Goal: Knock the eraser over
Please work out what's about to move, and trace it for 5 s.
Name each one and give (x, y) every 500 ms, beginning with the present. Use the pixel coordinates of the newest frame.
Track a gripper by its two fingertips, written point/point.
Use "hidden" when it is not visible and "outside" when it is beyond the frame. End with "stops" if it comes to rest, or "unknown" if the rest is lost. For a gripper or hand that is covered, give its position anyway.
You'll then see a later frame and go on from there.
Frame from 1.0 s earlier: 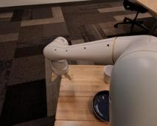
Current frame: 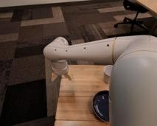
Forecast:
robot's right gripper: (54, 84)/(69, 82) (54, 84)/(69, 82) (54, 84)/(69, 82) (54, 84)/(69, 82) (54, 84)/(69, 82) (54, 84)/(69, 82) (57, 84)/(72, 82) (71, 83)/(86, 82) (76, 82)/(92, 81) (76, 82)/(92, 82) (97, 82)/(112, 80)

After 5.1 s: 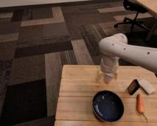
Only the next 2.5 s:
black eraser with orange label: (133, 87) (133, 87) (134, 87) (136, 88) (139, 89) (141, 89)
robot's right gripper: (100, 81)/(116, 79) (102, 81)/(117, 78) (109, 85)/(124, 82) (116, 89)/(130, 87) (121, 88)/(136, 87) (120, 88)/(135, 86)

